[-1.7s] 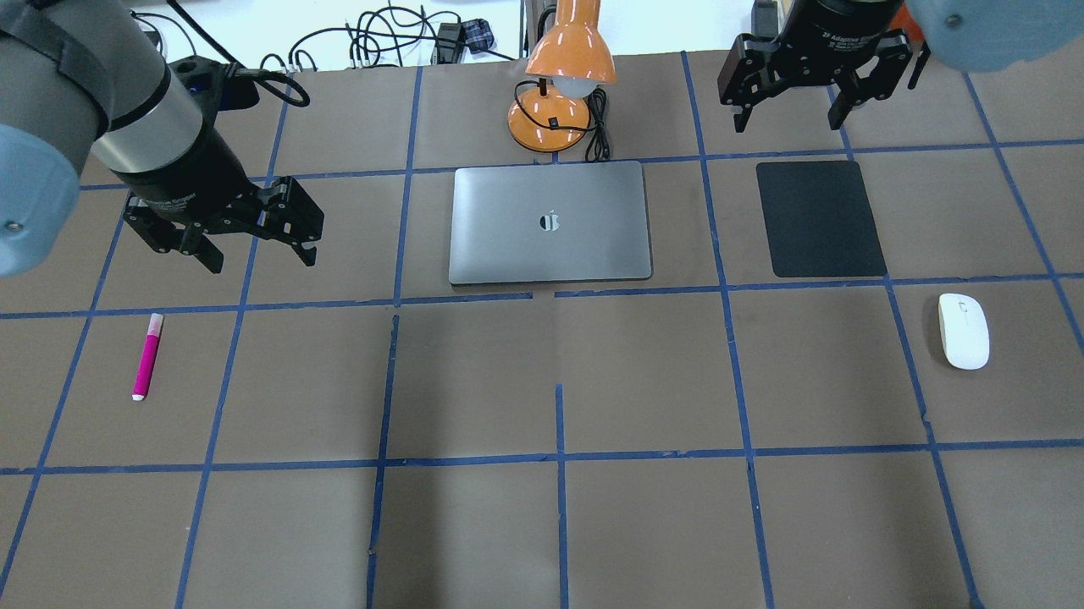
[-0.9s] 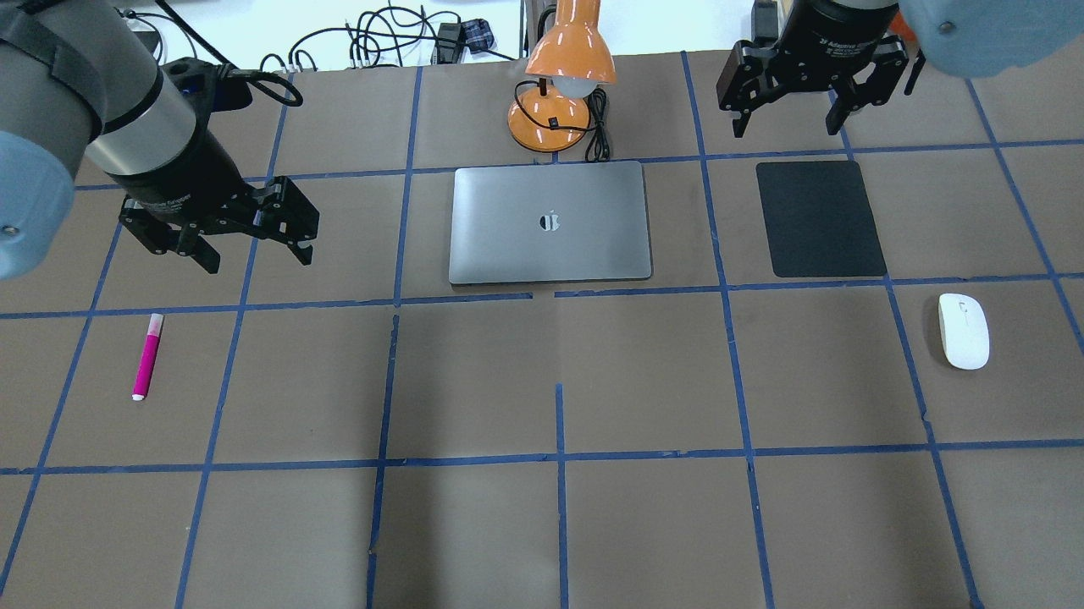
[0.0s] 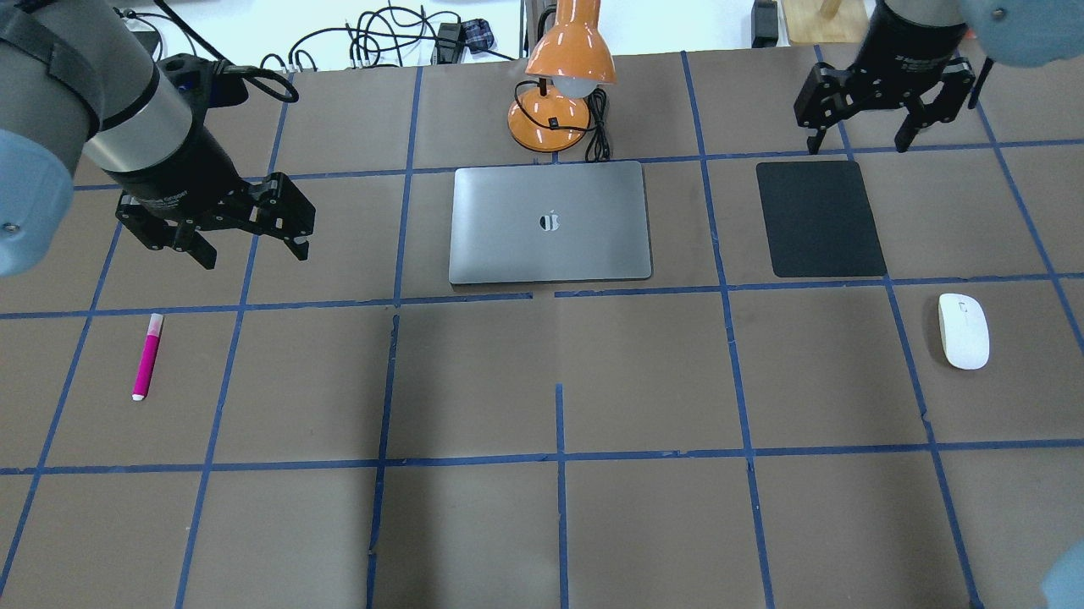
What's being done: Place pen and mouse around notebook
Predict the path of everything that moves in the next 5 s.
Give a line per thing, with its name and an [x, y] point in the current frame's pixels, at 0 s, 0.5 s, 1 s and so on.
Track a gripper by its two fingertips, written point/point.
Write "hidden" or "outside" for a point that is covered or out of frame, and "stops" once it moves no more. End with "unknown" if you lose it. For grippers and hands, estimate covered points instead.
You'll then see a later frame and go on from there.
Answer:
pink marker pen: [147, 357] [147, 357] [147, 357] [147, 357] [147, 357] [147, 357] [147, 357] [147, 357] [147, 357] [142, 357] [139, 329]
white computer mouse: [964, 332] [964, 332] [964, 332] [964, 332] [964, 332] [964, 332] [965, 331] [965, 292] [899, 214] [842, 202] [832, 208]
robot's left gripper: [218, 262]/[301, 253] [181, 270]/[257, 256] [105, 295]/[174, 284] [77, 311]/[139, 305] [93, 336]/[149, 333] [109, 347]/[164, 344] [113, 347]/[166, 344] [127, 348]/[164, 346] [131, 347]/[160, 346] [141, 346]/[152, 345] [133, 324]/[143, 323]
robot's right gripper: [829, 151]/[909, 149] [911, 202]/[983, 201] [938, 273]/[1006, 274] [933, 301]/[1000, 302] [952, 316]/[1021, 318] [937, 311]/[1003, 315] [932, 318]/[991, 322] [945, 292]/[987, 294] [873, 196]/[915, 196] [818, 190]/[856, 192] [807, 186]/[859, 188]

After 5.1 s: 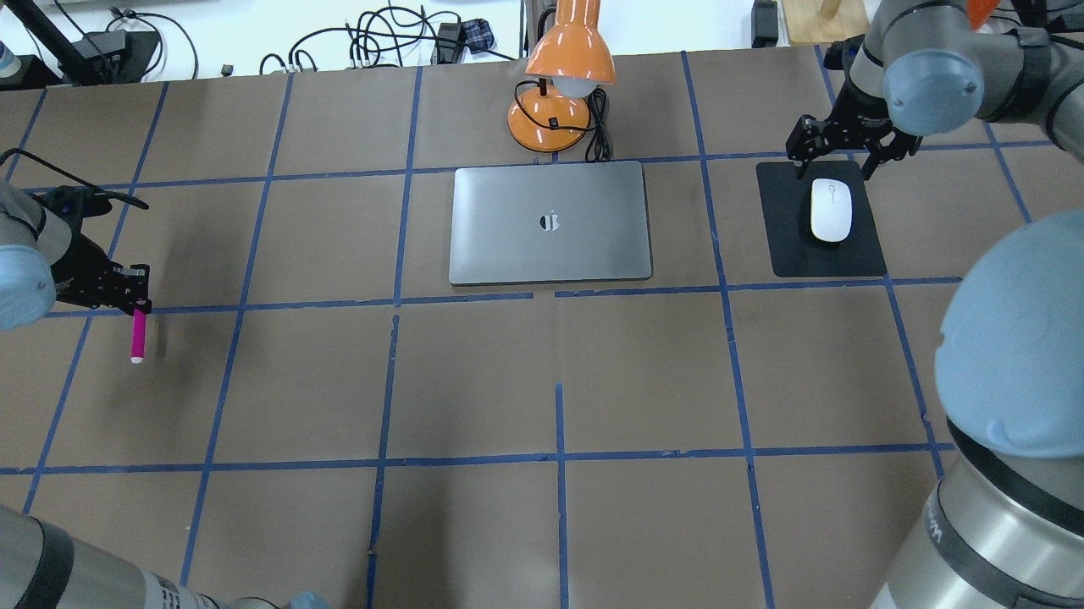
pink marker pen: [139, 320] [229, 275] [350, 267] [431, 274] [476, 294] [520, 315] [553, 332] [554, 337] stops
robot's left gripper: [139, 310]/[149, 308] [221, 265]/[232, 261] [348, 257]/[358, 250] [440, 278]/[447, 269] [500, 305]/[505, 295] [529, 326]/[533, 317] [539, 337]/[542, 327] [542, 344]/[544, 334] [540, 352]/[546, 325] [519, 340]/[543, 288] [463, 300]/[507, 255]
robot's right gripper: [800, 174]/[861, 175] [769, 167]/[842, 160] [767, 219]/[848, 214] [765, 187]/[848, 180] [746, 162]/[827, 156] [744, 163]/[824, 156] [744, 163]/[824, 156] [747, 157]/[828, 150] stops

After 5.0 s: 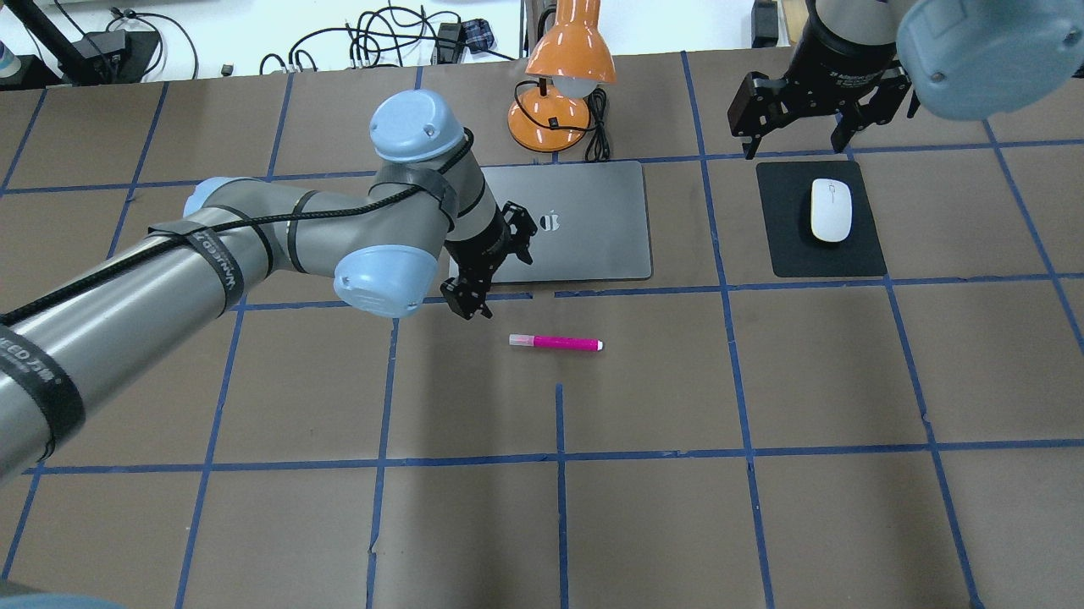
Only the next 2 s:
robot's left gripper: [463, 300]/[507, 255] [391, 268]/[452, 239] [306, 248]/[377, 237] [239, 240]/[317, 240] [225, 246]/[307, 247]

